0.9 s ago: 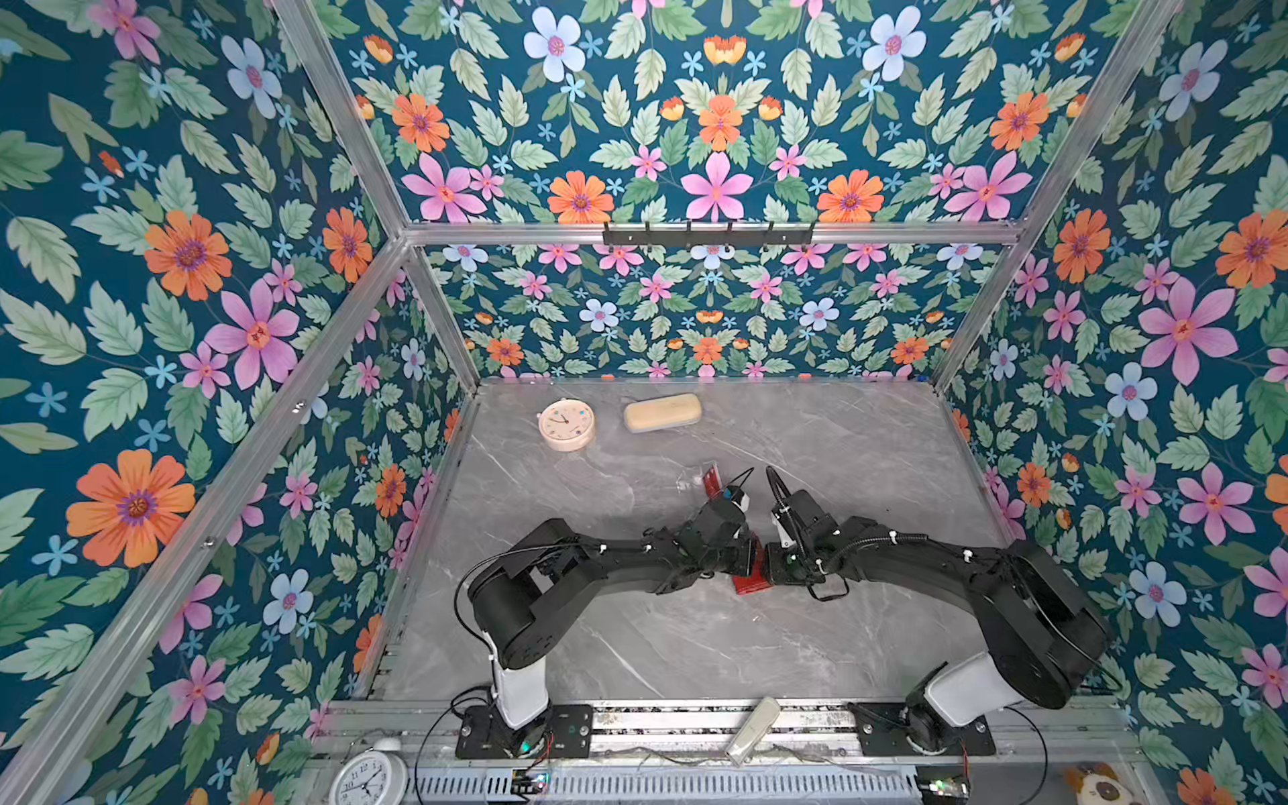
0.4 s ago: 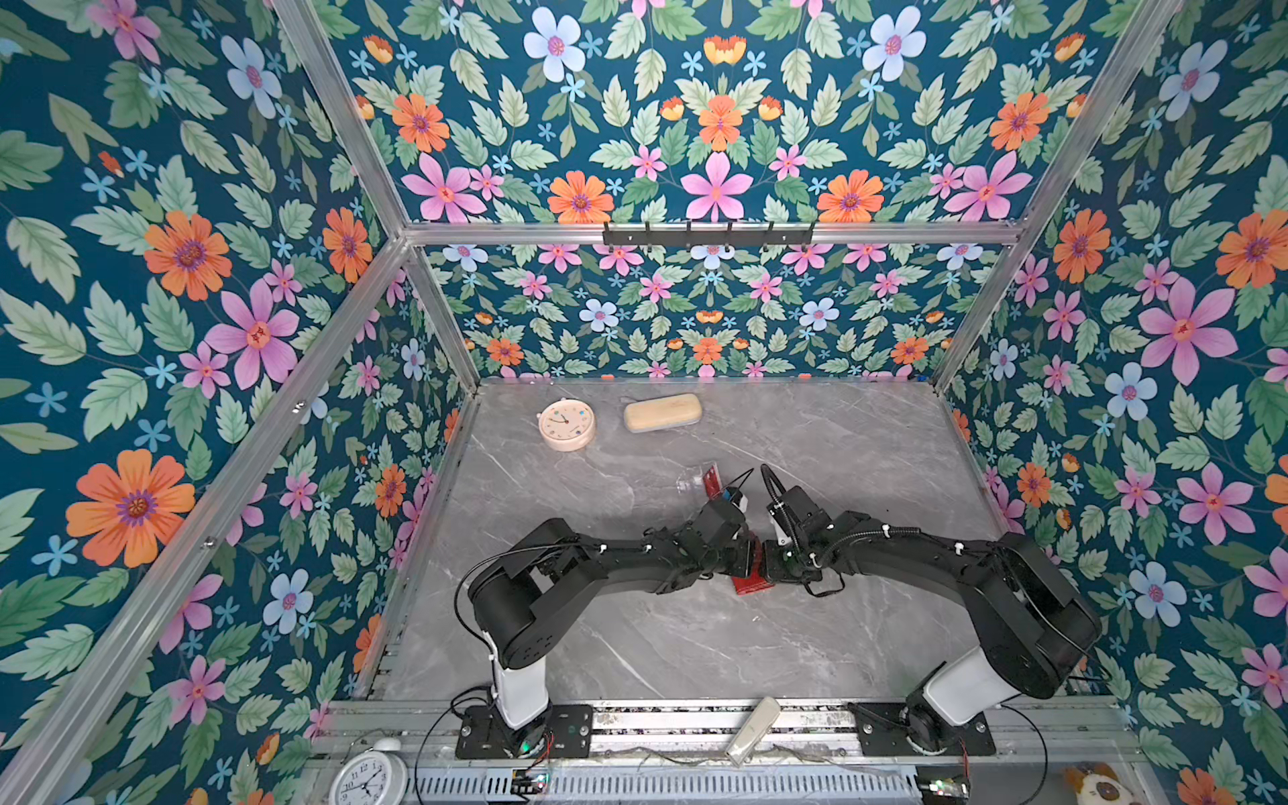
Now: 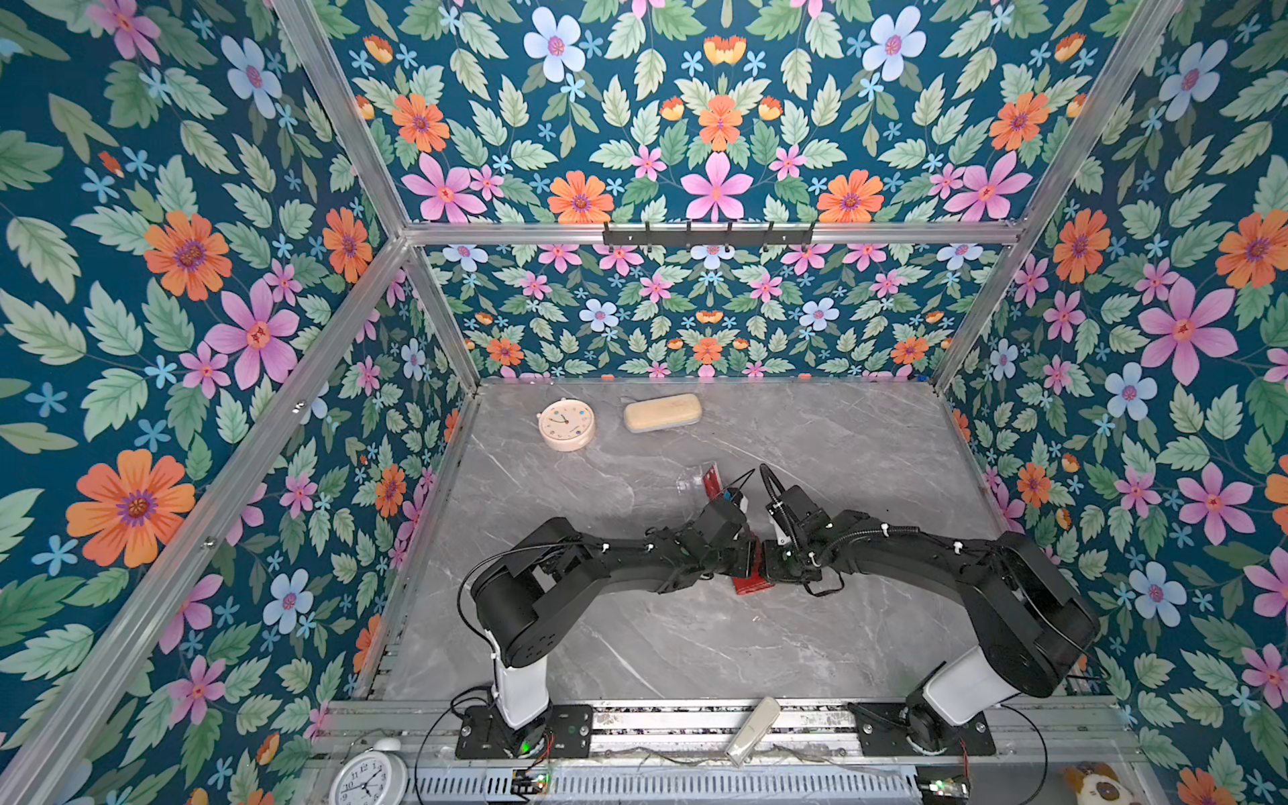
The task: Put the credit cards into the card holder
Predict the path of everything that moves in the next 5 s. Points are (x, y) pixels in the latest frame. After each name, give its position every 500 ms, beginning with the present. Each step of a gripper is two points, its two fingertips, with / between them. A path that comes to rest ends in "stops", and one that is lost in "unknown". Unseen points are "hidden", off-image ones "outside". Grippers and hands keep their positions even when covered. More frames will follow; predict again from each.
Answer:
robot's left gripper: (750, 553)/(750, 553) (748, 554)/(748, 554) (748, 553)/(748, 553) (747, 553)/(747, 553) (747, 553)/(747, 553) (741, 550)/(751, 552) (688, 512)/(723, 522) (584, 490)/(621, 495) (498, 485)/(538, 475) (471, 502)/(520, 485) (490, 502)/(539, 489)
robot's right gripper: (761, 574)/(776, 574) (761, 573)/(775, 574) (764, 570)/(778, 571) (761, 553)/(761, 553) (753, 553)/(753, 553) (753, 553)/(764, 554) (783, 528)/(803, 528) (821, 493)/(844, 489) (871, 468)/(899, 468) (888, 484)/(919, 490) (873, 492)/(904, 497)

